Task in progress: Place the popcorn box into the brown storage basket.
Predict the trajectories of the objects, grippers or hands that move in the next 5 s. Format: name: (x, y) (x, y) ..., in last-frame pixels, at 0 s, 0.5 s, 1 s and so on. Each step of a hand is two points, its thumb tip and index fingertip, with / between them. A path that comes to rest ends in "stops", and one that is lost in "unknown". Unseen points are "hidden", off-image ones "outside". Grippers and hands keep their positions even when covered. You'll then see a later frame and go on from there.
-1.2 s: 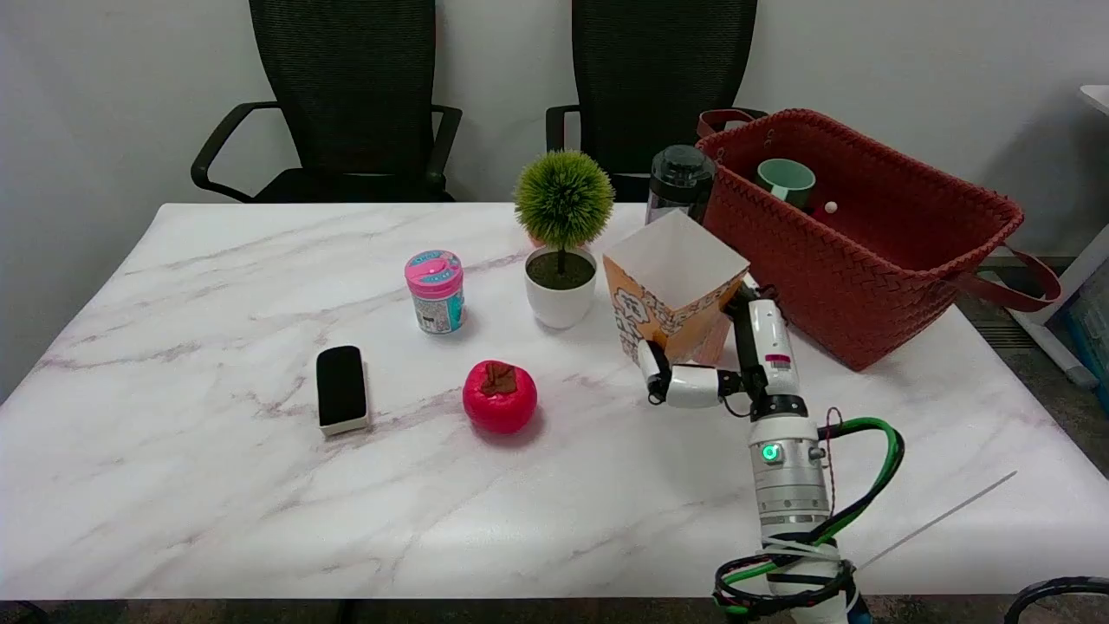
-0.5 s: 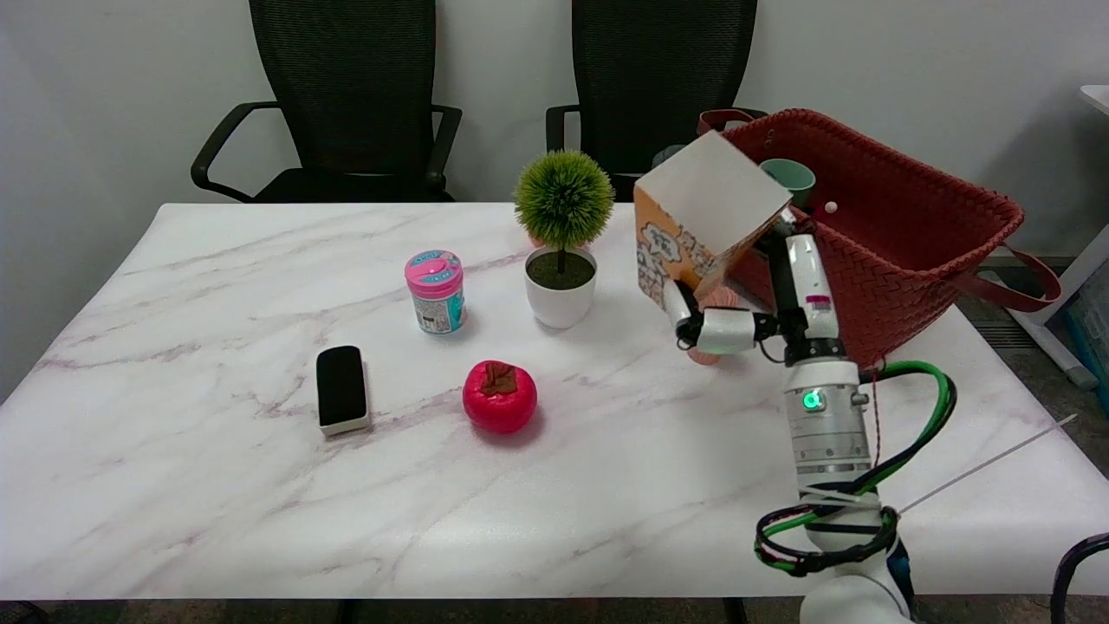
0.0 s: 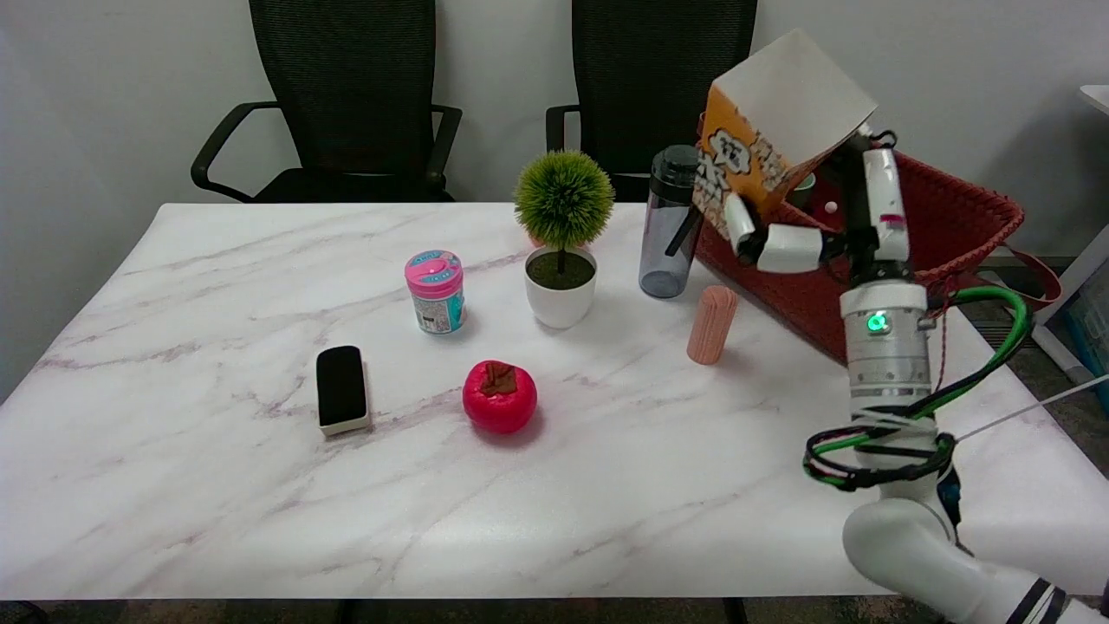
orange popcorn box: (778, 139) (861, 77) (925, 44) (958, 54) (941, 94) (910, 129) (900, 169) (907, 224) stops
white robot hand: (731, 198)/(820, 153) (819, 125)/(906, 88) (886, 84)/(971, 52) (922, 90)/(1002, 61) (911, 130)/(982, 80) (888, 169)/(946, 102) (875, 199)/(924, 114) (860, 220)/(909, 100) (853, 203)/(911, 61) (806, 204)/(846, 93) (759, 205)/(782, 125)

